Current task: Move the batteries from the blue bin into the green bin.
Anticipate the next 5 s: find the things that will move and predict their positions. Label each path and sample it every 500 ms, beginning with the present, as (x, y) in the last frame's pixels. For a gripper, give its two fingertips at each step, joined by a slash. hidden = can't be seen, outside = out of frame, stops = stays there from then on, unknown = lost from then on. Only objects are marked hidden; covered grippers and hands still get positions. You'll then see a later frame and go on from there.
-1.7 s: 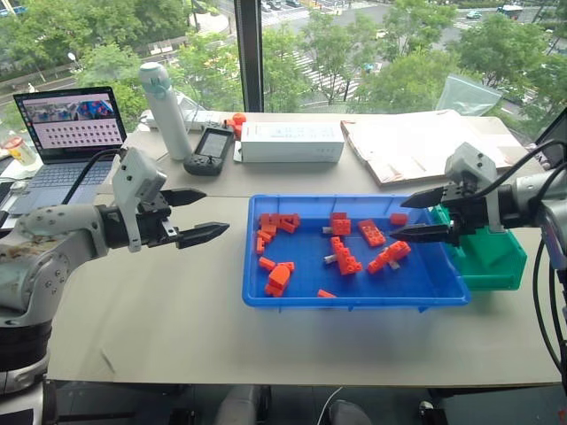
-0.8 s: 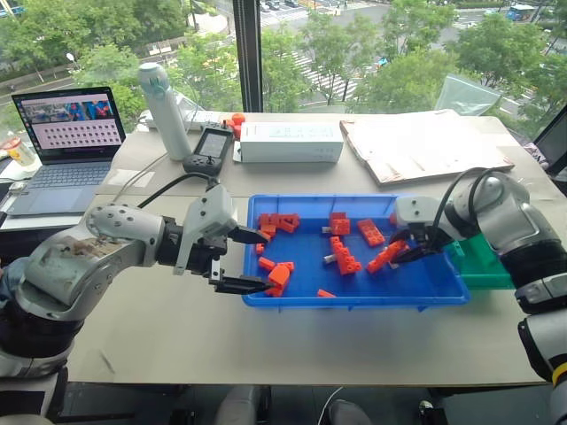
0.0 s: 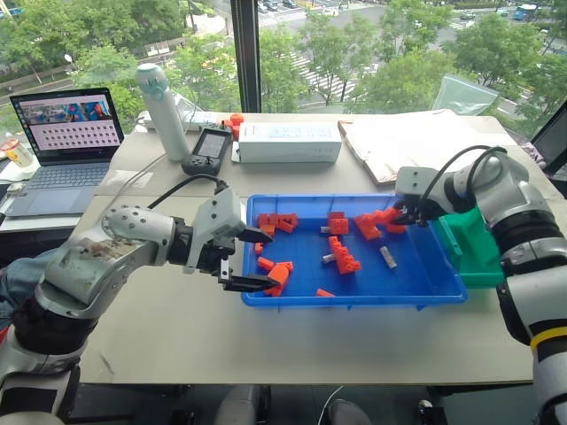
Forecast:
grey battery: (389, 258) (389, 258) (387, 257) (381, 246) (414, 217) (478, 228) hidden hidden hidden hidden hidden
narrow red block: (339, 251) (339, 251) (339, 251) (339, 251) (338, 250) (335, 249) (336, 249) (338, 250) (309, 240) (305, 238) (305, 238)
square red block: (349, 264) (349, 264) (349, 264) (349, 264) (348, 263) (346, 262) (347, 263) (349, 264) (356, 272) stops
left gripper: (274, 240)/(280, 283) (278, 239)/(285, 282) (282, 238)/(289, 281) (284, 237)/(291, 280) (295, 231)/(302, 273) (307, 206)/(316, 246) (288, 214)/(296, 254) (269, 221)/(275, 261) (261, 223)/(267, 264) stops
right gripper: (392, 207)/(391, 222) (390, 229)/(386, 253) (388, 248)/(381, 274) (390, 243)/(383, 254) (420, 216)/(415, 226) (481, 230)/(477, 237) (426, 239)/(419, 249) (370, 248)/(361, 260) (353, 244)/(346, 252) (347, 236)/(336, 252) (331, 245)/(323, 258)

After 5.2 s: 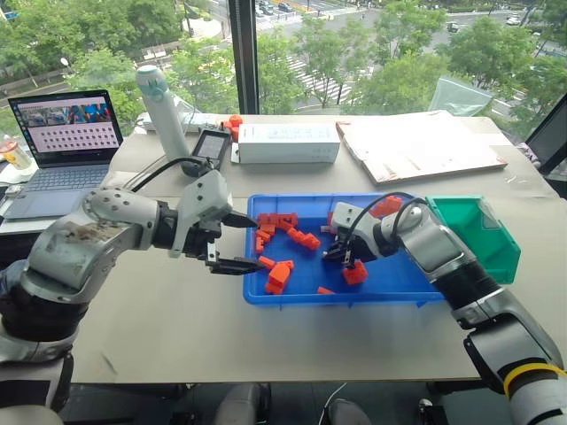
grey battery: (333, 253) (407, 225) (468, 221) (466, 247) (475, 250) (474, 249) (473, 249) (472, 249) hidden hidden (470, 247)
grey battery: (332, 229) (332, 229) (328, 228) (328, 228) (331, 228) (332, 231) (333, 234) (333, 235) (333, 235) (333, 235) (423, 212)
stepped red block: (338, 222) (338, 222) (335, 221) (333, 221) (338, 220) (354, 228) (370, 235) (386, 243) stops
left gripper: (259, 225)/(264, 266) (273, 203)/(283, 242) (284, 191)/(297, 229) (263, 203)/(277, 240) (251, 205)/(267, 243) (253, 205)/(268, 242) (255, 204)/(270, 241) (255, 204)/(271, 241) (251, 203)/(268, 240) (246, 203)/(265, 240) (289, 155)/(307, 195)
right gripper: (327, 251)/(322, 259) (402, 222)/(398, 230) (462, 220)/(458, 227) (401, 177)/(382, 200) (331, 218)/(321, 232) (356, 222)/(343, 236) (380, 225)/(366, 240) (374, 222)/(356, 240) (353, 227)/(341, 239) (331, 231)/(327, 239) (421, 210)/(416, 218)

